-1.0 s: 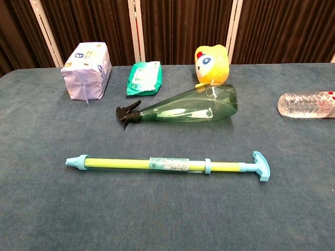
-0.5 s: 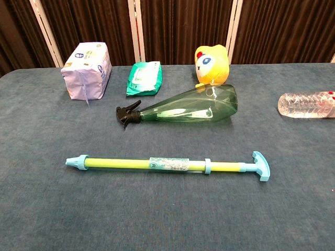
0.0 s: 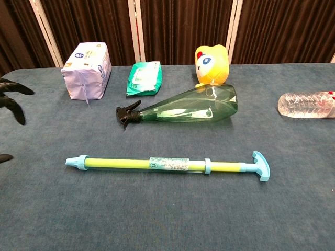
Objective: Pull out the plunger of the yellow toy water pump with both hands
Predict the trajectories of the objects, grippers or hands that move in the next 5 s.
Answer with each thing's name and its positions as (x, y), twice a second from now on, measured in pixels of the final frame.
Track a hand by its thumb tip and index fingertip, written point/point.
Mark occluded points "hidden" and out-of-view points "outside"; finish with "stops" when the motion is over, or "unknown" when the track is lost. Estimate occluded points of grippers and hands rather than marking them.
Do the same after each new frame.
yellow and blue toy water pump: (168, 165) (168, 165) (169, 164) (170, 163) (175, 162) (185, 163) (187, 163) (186, 162) (182, 161) (186, 164) (187, 166)
left robot hand: (12, 157)/(24, 124) (70, 169)/(80, 145) (95, 167)/(103, 145) (104, 168)/(108, 152) (109, 166)/(112, 153) (117, 167)/(120, 152) (118, 167)/(121, 152) (117, 166)/(120, 151) (113, 165)/(116, 150) (115, 170)/(119, 155) (116, 173)/(120, 158)
right robot hand: outside outside outside outside outside (314, 199)/(301, 161) (295, 214)/(282, 175) (280, 192)/(267, 155) (283, 207)/(264, 163) (276, 193)/(259, 156) (270, 183)/(255, 152)

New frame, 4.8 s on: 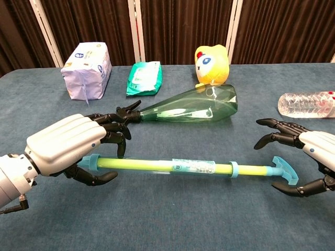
yellow and blue toy water pump: (187, 166) (186, 166) (185, 168) (185, 168) (187, 164) (192, 155) (201, 144) (208, 140) (214, 136) (215, 132) (218, 138)
left robot hand: (117, 173)/(120, 158) (116, 173)/(119, 157) (115, 175)/(118, 160) (114, 174)/(117, 159) (111, 172)/(115, 157) (105, 170)/(109, 154) (95, 168)/(99, 153) (89, 174)/(94, 156) (85, 177)/(91, 158) (83, 177)/(88, 158) (82, 179)/(92, 151)
right robot hand: (272, 184)/(255, 149) (268, 182)/(254, 156) (271, 182)/(259, 163) (274, 180)/(269, 168) (281, 173)/(279, 165) (294, 156)/(293, 148) (316, 135)/(315, 127) outside outside outside outside

